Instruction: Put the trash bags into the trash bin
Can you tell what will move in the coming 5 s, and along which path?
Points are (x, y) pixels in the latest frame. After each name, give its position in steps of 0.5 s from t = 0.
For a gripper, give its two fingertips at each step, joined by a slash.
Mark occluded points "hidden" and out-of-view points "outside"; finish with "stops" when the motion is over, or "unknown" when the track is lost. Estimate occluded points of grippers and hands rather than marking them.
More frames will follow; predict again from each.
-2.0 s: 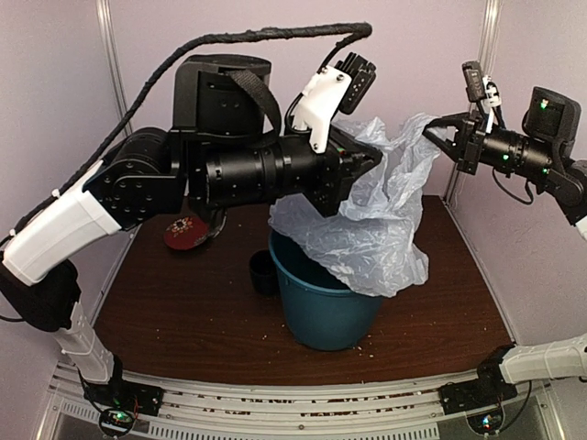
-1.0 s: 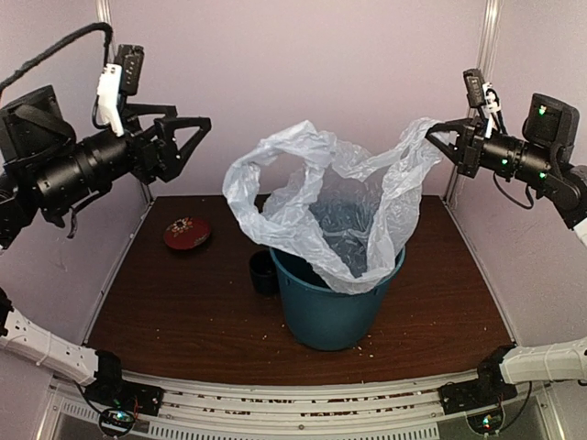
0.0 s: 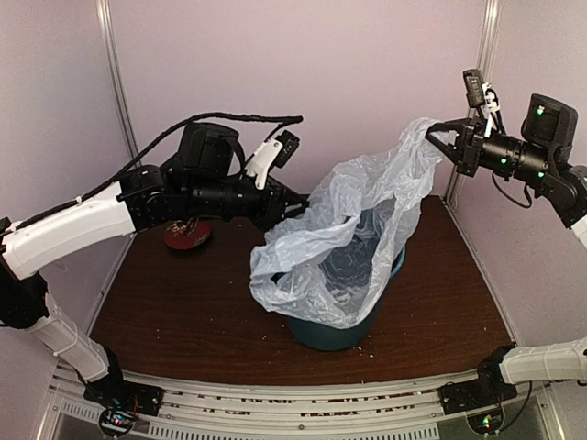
translucent plastic trash bag: (347, 231) (365, 249) (372, 256) (368, 251) (366, 244) (367, 242) (359, 238) (344, 229) (343, 235) (336, 241) (332, 246)
left gripper: (309, 205)/(309, 197) (336, 240)/(334, 235) (351, 241)/(344, 234) (315, 211)/(299, 195) (291, 231)/(275, 192) (358, 303)/(345, 238) (370, 266)/(357, 218) (303, 197)/(300, 185) (284, 216)/(281, 210) (270, 220)/(268, 216) (267, 237)/(265, 233)
right gripper: (426, 137)/(427, 131) (426, 137)/(428, 130) (419, 141)/(422, 135) (399, 150)/(402, 145) (384, 153)/(387, 148) (383, 154)/(385, 149) (387, 156)/(390, 152) (396, 161)/(398, 156) (408, 176)/(410, 170) (414, 210)/(417, 207) (419, 241)/(420, 237)

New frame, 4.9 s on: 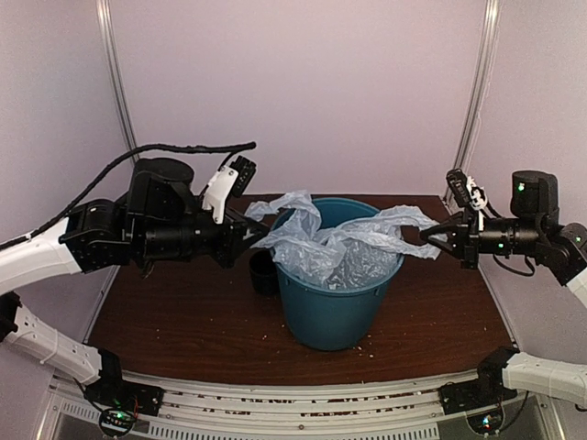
translucent plastic trash bag: (334, 246) (325, 248) (320, 251) (324, 255) (331, 256) (328, 253) (325, 251) stops
left gripper: (270, 231)/(268, 227) (256, 258)/(254, 255) (250, 269)/(248, 266) (255, 271)/(253, 268) (261, 269)/(259, 264) (244, 243)/(235, 234) (226, 217)/(210, 203) (241, 224)/(226, 206) (282, 259)/(275, 236) (317, 289)/(316, 261) (317, 294)/(316, 260)
right gripper: (420, 236)/(421, 233) (417, 257)/(418, 253) (419, 258)/(420, 254) (420, 259)/(421, 256) (417, 263)/(418, 259) (428, 250)/(430, 238) (438, 236)/(443, 216) (434, 236)/(438, 214) (418, 245)/(418, 228) (404, 254)/(402, 239) (404, 253)/(403, 239)

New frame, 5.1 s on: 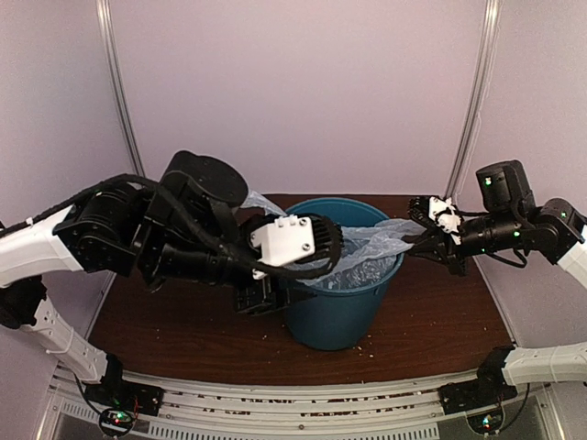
translucent plastic trash bag: (322, 250) (324, 250) (318, 251) (319, 263) (319, 268) stops
left gripper: (317, 294)/(316, 259) (315, 275)/(312, 270) (295, 289)/(293, 284) (294, 323)/(292, 318) (295, 325)/(293, 321) (289, 353)/(293, 323) (283, 307)/(277, 267) (257, 229)/(232, 186) (244, 227)/(220, 192) (247, 234)/(229, 202) (250, 245)/(243, 231)
right gripper: (405, 253)/(403, 239) (405, 253)/(402, 239) (413, 262)/(414, 258) (415, 295)/(418, 291) (406, 296)/(407, 292) (417, 299)/(416, 278) (422, 272)/(421, 247) (401, 235)/(409, 210) (401, 230)/(410, 208) (415, 227)/(424, 207) (411, 240)/(416, 231)

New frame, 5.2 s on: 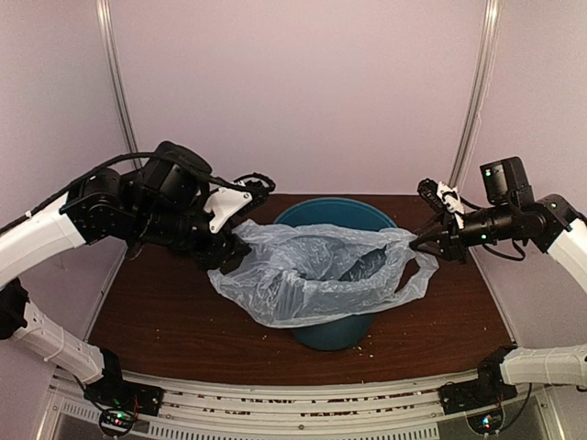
translucent plastic trash bag: (319, 272) (322, 265) (329, 259) (330, 260) (330, 260) (331, 258) (334, 253) stops
left gripper: (251, 249)/(249, 243) (246, 226)/(244, 221) (255, 218)/(252, 213) (262, 219)/(260, 214) (262, 219)/(260, 214) (263, 215)/(260, 210) (267, 223)/(264, 218) (271, 246)/(270, 241) (268, 247)/(264, 239) (247, 244)/(238, 235) (259, 252)/(255, 246)
right gripper: (409, 246)/(413, 240) (404, 236)/(405, 232) (400, 228)/(398, 223) (399, 225)/(396, 219) (393, 224)/(395, 212) (388, 218)/(390, 209) (386, 214)/(386, 209) (390, 218)/(389, 211) (398, 226)/(399, 219) (422, 236)/(421, 231) (407, 269)/(409, 262)

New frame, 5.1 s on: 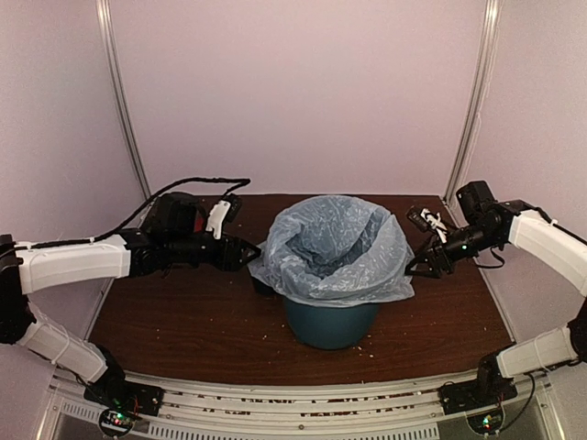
left gripper: (261, 253)/(258, 247) (260, 268)/(262, 252) (256, 284)/(254, 280) (253, 295)/(251, 291) (238, 287)/(233, 281) (235, 277)/(229, 272) (228, 272)/(223, 270) (224, 277)/(220, 274) (224, 283)/(220, 278) (238, 300)/(229, 281) (253, 312)/(247, 287)
right gripper: (405, 273)/(407, 266) (406, 269)/(405, 260) (403, 276)/(404, 271) (403, 277)/(404, 272) (420, 230)/(419, 225) (338, 188)/(336, 183) (331, 244)/(329, 239) (330, 274)/(326, 271) (329, 298)/(324, 296) (334, 302)/(328, 300) (336, 302)/(330, 300)

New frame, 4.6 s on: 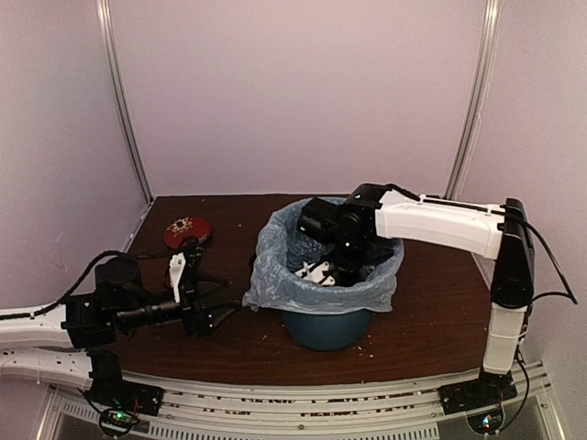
translucent plastic trash bag: (326, 258) (326, 258) (329, 258) (327, 254) (327, 253) (327, 253) (327, 252) (327, 252) (335, 254) (338, 255) (335, 260)
left gripper: (241, 304)/(231, 281) (257, 315)/(252, 289) (277, 323)/(271, 295) (281, 328)/(273, 300) (282, 328)/(274, 300) (285, 330)/(277, 302) (289, 332)/(281, 305) (291, 333)/(283, 306) (290, 333)/(283, 306) (287, 326)/(278, 299) (282, 326)/(269, 299)
right gripper: (335, 302)/(329, 301) (336, 302)/(331, 300) (339, 312)/(334, 310) (334, 322)/(328, 321) (332, 324)/(327, 323) (332, 325)/(327, 323) (332, 325)/(327, 323) (332, 325)/(327, 324) (338, 301)/(332, 298) (342, 294)/(336, 291) (338, 310)/(332, 308)

